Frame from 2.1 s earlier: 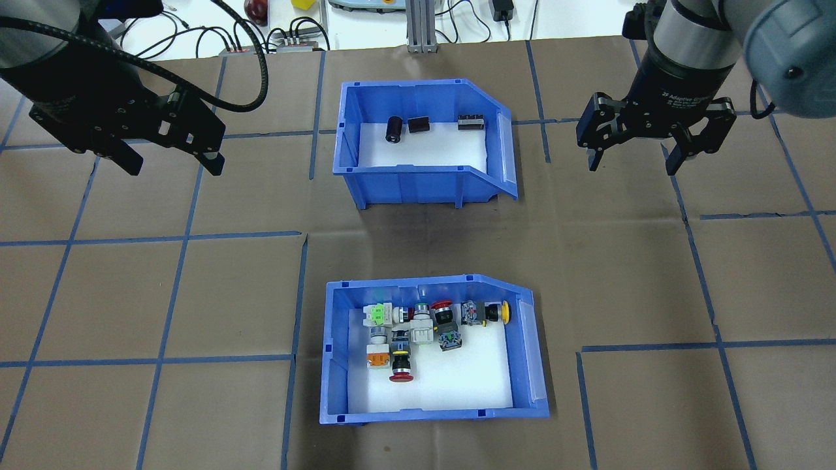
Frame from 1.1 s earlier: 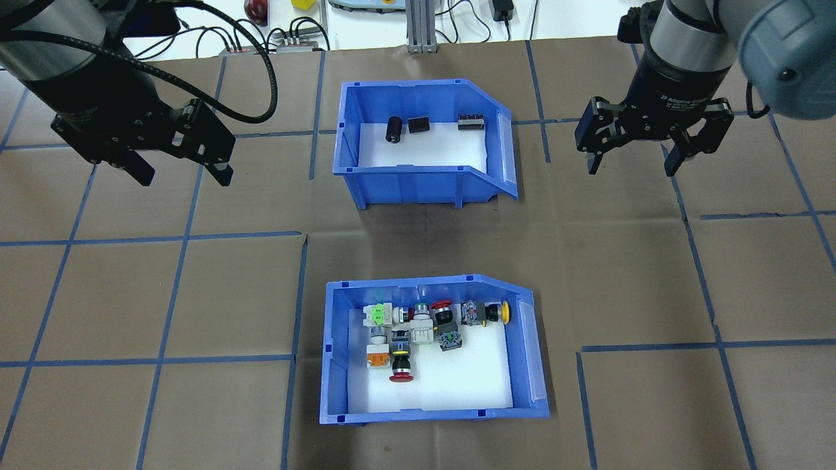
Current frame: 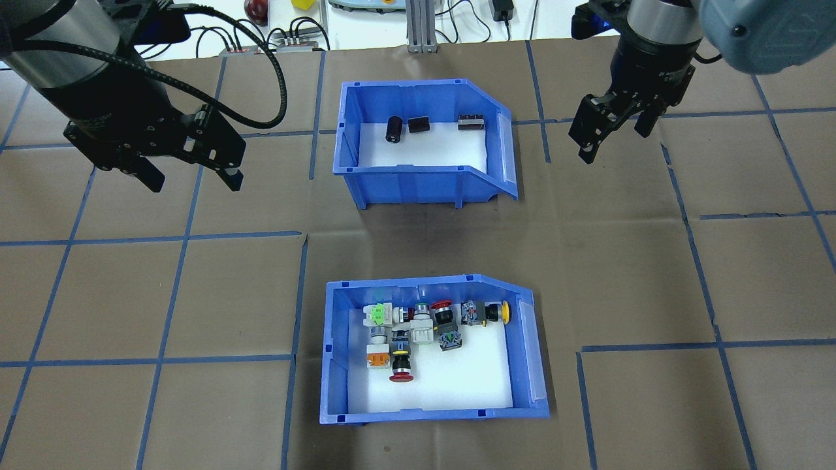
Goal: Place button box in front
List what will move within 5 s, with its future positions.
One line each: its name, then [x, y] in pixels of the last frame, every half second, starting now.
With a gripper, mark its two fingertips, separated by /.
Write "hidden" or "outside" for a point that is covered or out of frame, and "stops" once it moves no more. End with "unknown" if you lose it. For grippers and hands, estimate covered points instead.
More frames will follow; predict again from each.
blue bin with colorful buttons: [432, 350] [432, 350] [432, 350] [432, 350] [432, 350] [432, 350] [432, 350] [432, 350] [436, 345] [442, 337] [452, 312]
blue bin with black components: [425, 142] [425, 142] [425, 142] [425, 142] [425, 142] [425, 142] [425, 142] [425, 142] [456, 126] [508, 100] [574, 99]
left gripper: [157, 191]/[236, 189] [217, 222]/[297, 217] [247, 262]/[324, 245] [275, 401]/[327, 333] [317, 445]/[347, 366] [344, 450]/[358, 373] [368, 435]/[375, 363] [390, 426]/[392, 379] [405, 422]/[405, 397] [419, 416]/[417, 392] [430, 393]/[426, 371]
right gripper: [587, 162]/[643, 134] [546, 146]/[583, 106] [507, 146]/[528, 102] [405, 176]/[407, 119] [400, 188]/[400, 128] [401, 199]/[401, 138] [404, 200]/[402, 142] [403, 188]/[402, 151] [438, 164]/[437, 142] [495, 134]/[494, 112] [569, 130]/[568, 108]

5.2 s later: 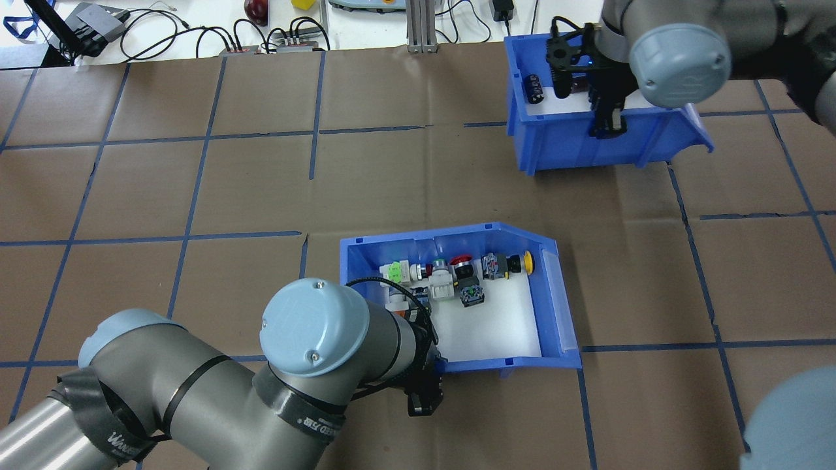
blue bin with colorful buttons: [456, 299] [425, 193] [432, 154] [441, 148] [445, 143] [443, 143] [436, 144] stops
blue bin with black components: [602, 102] [686, 142] [699, 169] [698, 179] [697, 180] [694, 185] [686, 201] [671, 233] [632, 257] [601, 276] [554, 292]
left gripper: [434, 381]/[430, 360] [400, 256]/[396, 237] [409, 207]/[406, 188] [416, 198]/[413, 179] [418, 191]/[416, 173] [413, 186]/[413, 162] [390, 180]/[400, 139] [362, 176]/[391, 121] [325, 190]/[379, 147] [297, 204]/[371, 181] [254, 209]/[334, 205]
right gripper: [601, 133]/[600, 111] [697, 182]/[697, 160] [713, 216]/[713, 194] [712, 230]/[712, 208] [711, 231]/[711, 209] [709, 236]/[709, 214] [703, 253]/[703, 231] [685, 292]/[685, 269] [635, 322]/[636, 300] [594, 345]/[596, 323] [541, 370]/[542, 348]

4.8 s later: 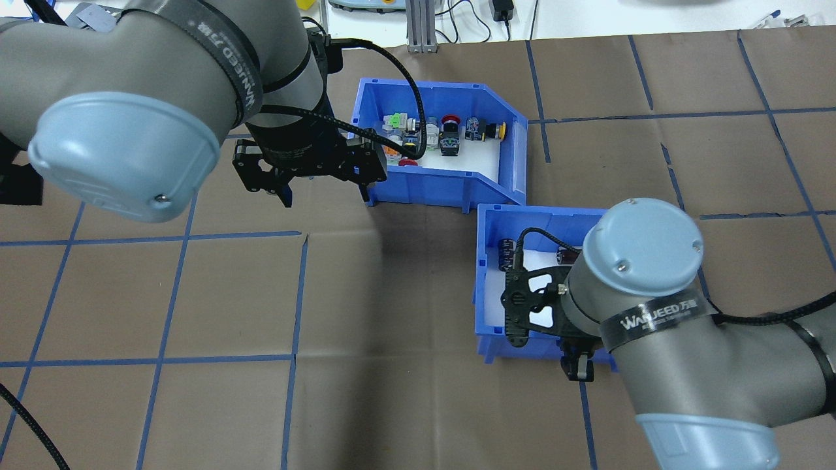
blue bin with black components: [579, 285] [521, 301] [483, 316] [478, 322] stops
left gripper: [287, 205]/[367, 198] [209, 213]/[289, 214] [179, 221]/[260, 227] [181, 227]/[262, 235] [183, 226]/[263, 234] [181, 225]/[260, 231] stops
right gripper: [567, 359]/[568, 337] [506, 384]/[506, 362] [466, 401]/[466, 379] [464, 405]/[462, 383] [464, 408]/[463, 379] [468, 406]/[467, 344] [506, 345]/[515, 279] [567, 258]/[603, 207] [609, 202]/[675, 177] [618, 200]/[701, 201] [608, 205]/[691, 209]

